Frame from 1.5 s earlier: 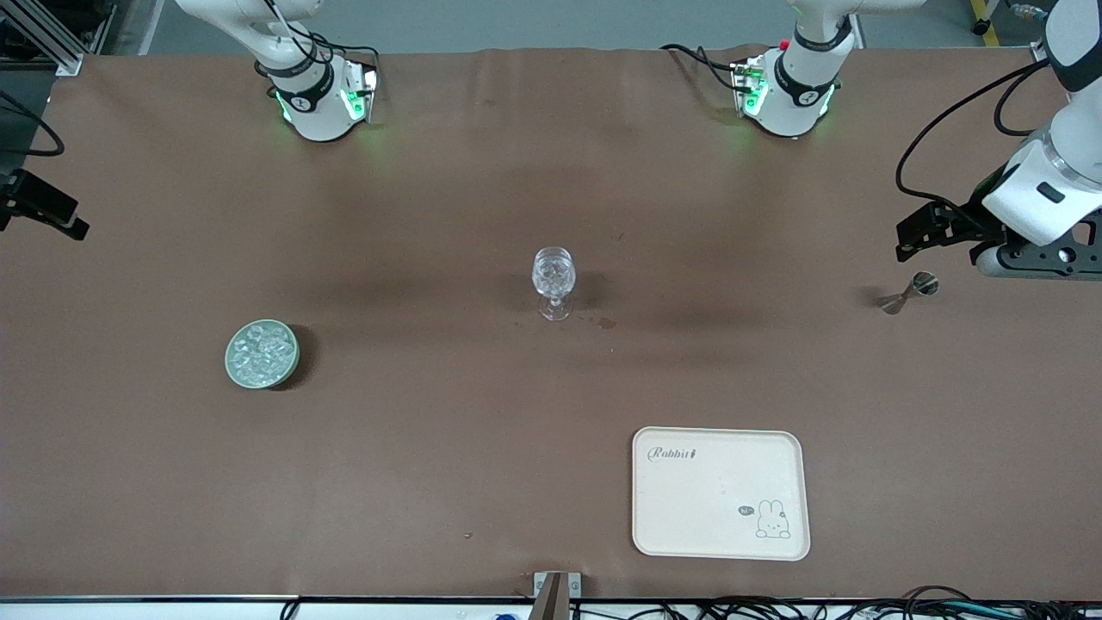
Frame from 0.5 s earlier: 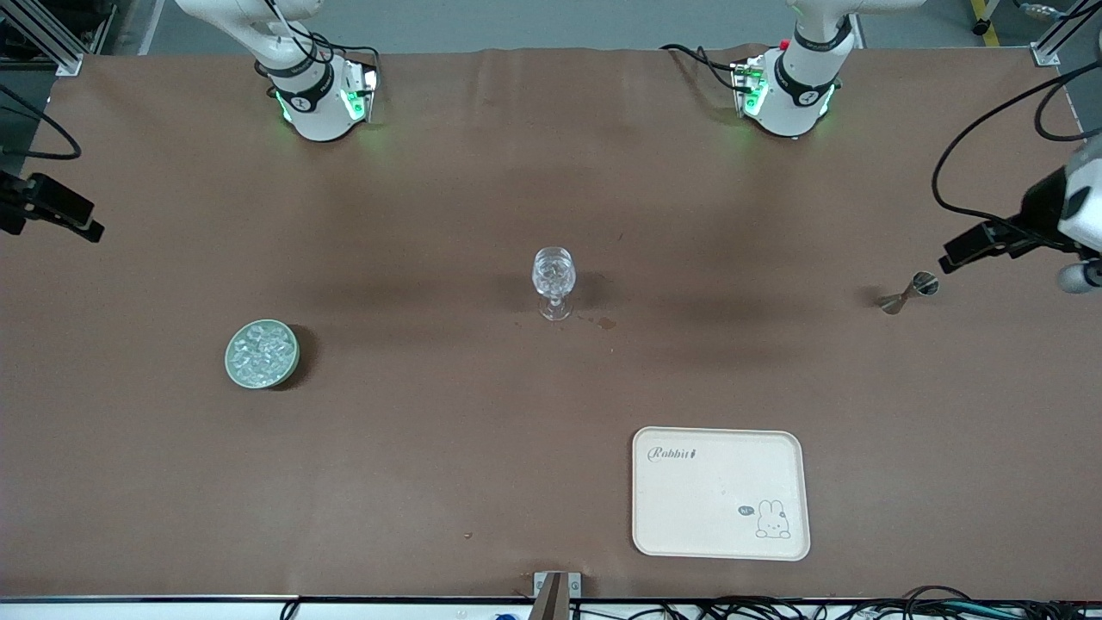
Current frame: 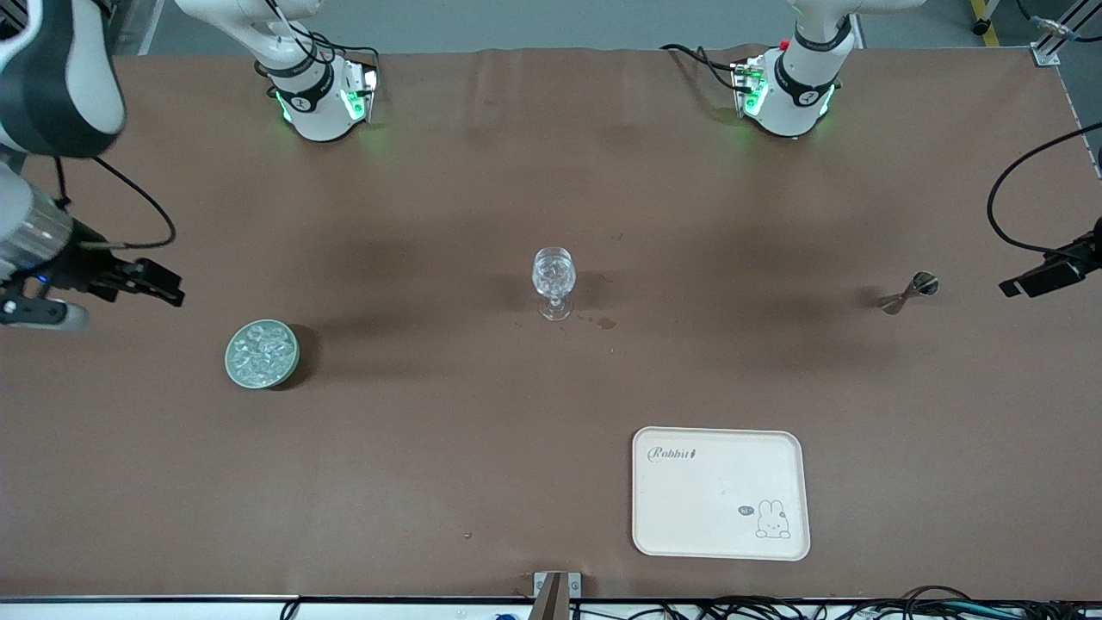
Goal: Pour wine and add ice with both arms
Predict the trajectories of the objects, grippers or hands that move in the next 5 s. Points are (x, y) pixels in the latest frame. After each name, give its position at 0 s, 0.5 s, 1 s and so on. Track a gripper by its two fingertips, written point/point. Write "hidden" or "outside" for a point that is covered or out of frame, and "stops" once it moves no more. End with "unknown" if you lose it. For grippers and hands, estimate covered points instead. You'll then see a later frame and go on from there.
robot's left gripper: (1004, 292)/(1044, 264) (1020, 335)/(1028, 293) (998, 339)/(987, 295) (964, 317)/(952, 274) (932, 315)/(917, 273) (916, 315)/(900, 275) (903, 311)/(892, 285) (898, 304)/(894, 295) (899, 303)/(895, 294) (911, 311)/(906, 301) (912, 316)/(908, 305)
robot's right gripper: (119, 298)/(180, 302) (183, 339)/(235, 343) (221, 346)/(268, 349) (242, 350)/(276, 352) (248, 348)/(278, 350) (250, 350)/(280, 352) (249, 353)/(278, 354) (252, 351)/(278, 352) (253, 347)/(274, 348) stops

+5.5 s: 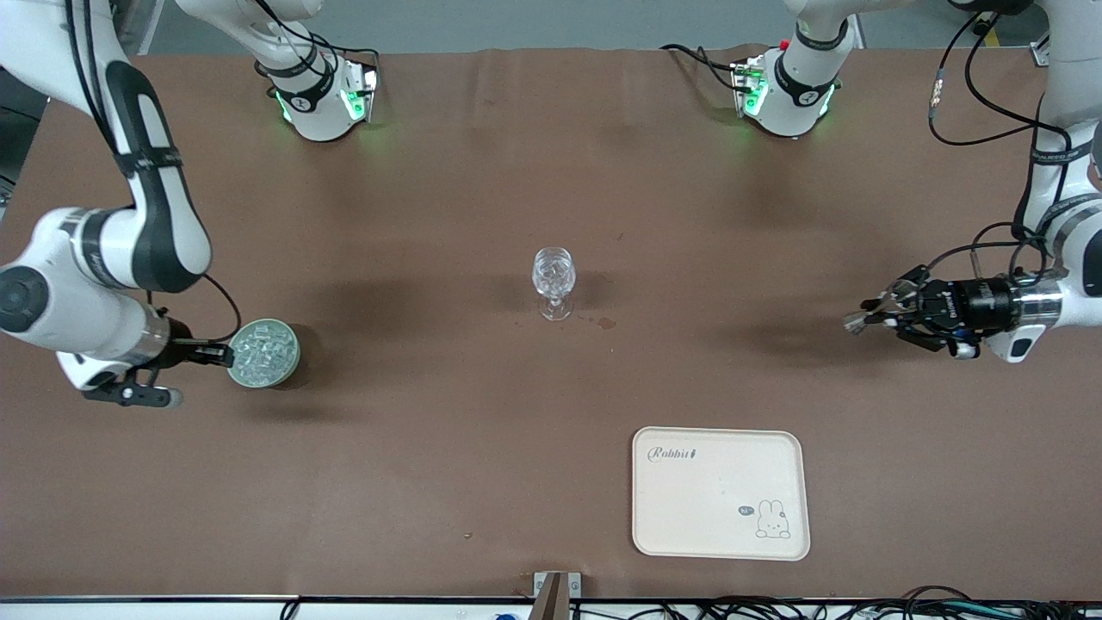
steel jigger: (875, 308) (786, 310) (696, 304) (635, 292) (605, 282) (591, 278) (583, 277) (578, 277) stops
clear ice cube: (231, 358) (153, 324) hidden hidden hidden hidden hidden hidden hidden hidden hidden
robot's left gripper: (864, 319)/(861, 307) (773, 318)/(773, 305) (672, 319)/(673, 307) (621, 302)/(624, 291) (599, 295)/(603, 285) (590, 292)/(594, 282) (587, 294)/(591, 284) (583, 297)/(587, 286) (582, 294)/(586, 285) stops
robot's right gripper: (202, 359)/(226, 362) (125, 324)/(153, 327) (54, 261)/(87, 264) (43, 250)/(77, 254) stops

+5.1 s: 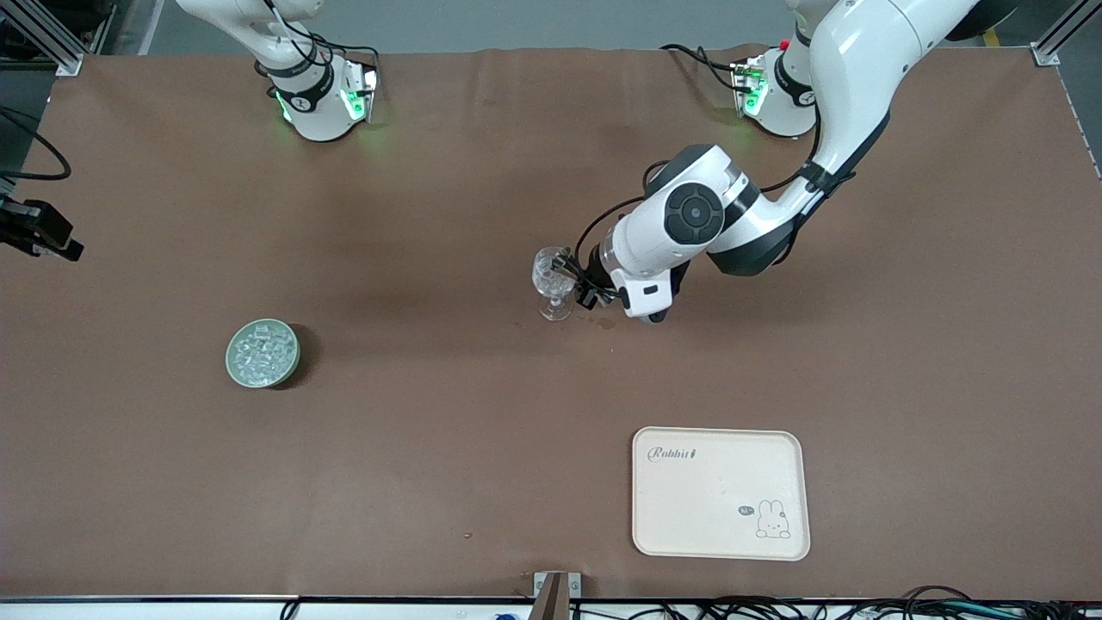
steel jigger: (573, 270) (573, 268) (573, 264) (573, 262) (573, 261) (586, 262) (660, 305) (749, 388) (786, 469) (785, 497) (779, 499)
clear ice cube: hidden hidden hidden hidden hidden hidden (310, 232) (463, 233) (550, 254) (565, 254) (567, 257)
robot's left gripper: (579, 287)/(584, 277) (582, 284)/(587, 274) (584, 283)/(589, 273) (585, 279)/(590, 270) (584, 278)/(588, 268) (590, 277)/(595, 267) (664, 314)/(667, 303) (740, 406)/(739, 393) (779, 485)/(773, 473) (779, 511)/(772, 500) (779, 511)/(771, 500)
robot's right gripper: (43, 250)/(77, 254) (43, 250)/(77, 254) (43, 251)/(77, 254) (43, 251)/(77, 254) (43, 251)/(77, 254) (116, 250)/(149, 254) (292, 215)/(323, 222) (455, 226)/(481, 235) (524, 247)/(547, 257) (543, 239)/(566, 249) (543, 250)/(566, 260)

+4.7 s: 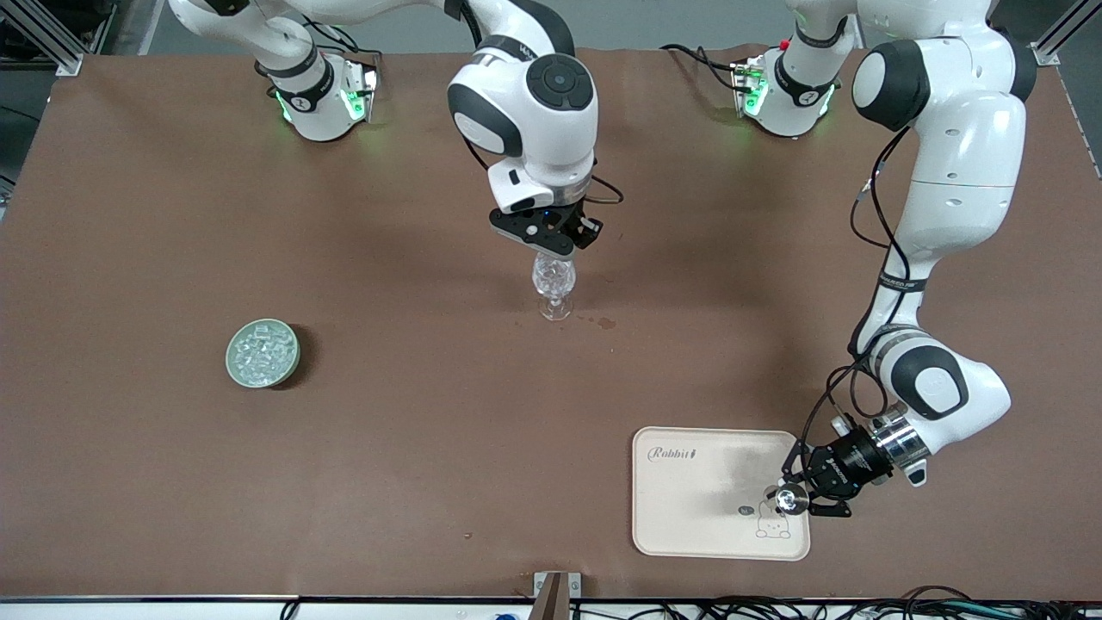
steel jigger: (782, 499) (778, 498) (773, 496) (768, 493) (762, 494) stops
clear ice cube: (568, 250) (566, 261) (563, 266) (561, 267) (561, 267) (558, 271) (556, 274) stops
robot's left gripper: (778, 511)/(770, 500) (776, 510)/(769, 498) (773, 505)/(766, 494) (761, 505)/(754, 494) (753, 505)/(747, 495) (752, 506)/(745, 495) (749, 506)/(742, 495) (755, 510)/(743, 492) (774, 522)/(746, 480) (806, 517)/(776, 468) (843, 506)/(817, 455)
robot's right gripper: (545, 239)/(567, 249) (543, 252)/(565, 262) (542, 253)/(564, 263) (538, 255)/(560, 265) (538, 256)/(560, 266) (535, 254)/(562, 266) (529, 251)/(568, 268) (436, 254)/(491, 278) (214, 257)/(281, 285) (40, 259)/(114, 280) outside/(47, 254)

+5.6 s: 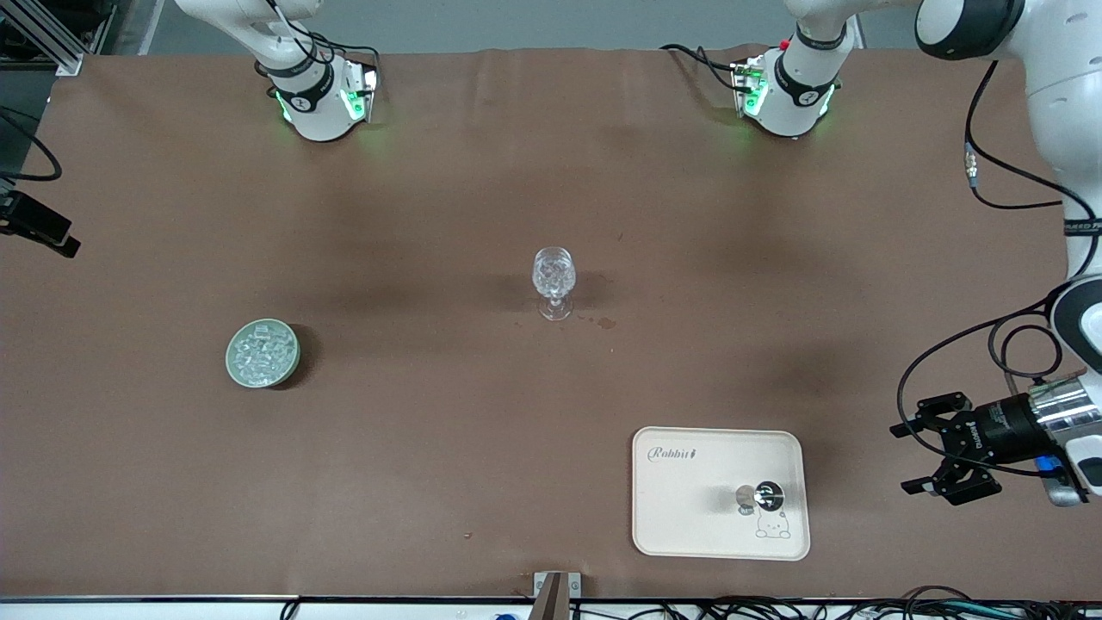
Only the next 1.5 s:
robot's left gripper: (905, 488)/(893, 436) (928, 448)/(953, 411) (922, 369)/(983, 363) (944, 292)/(1013, 292)

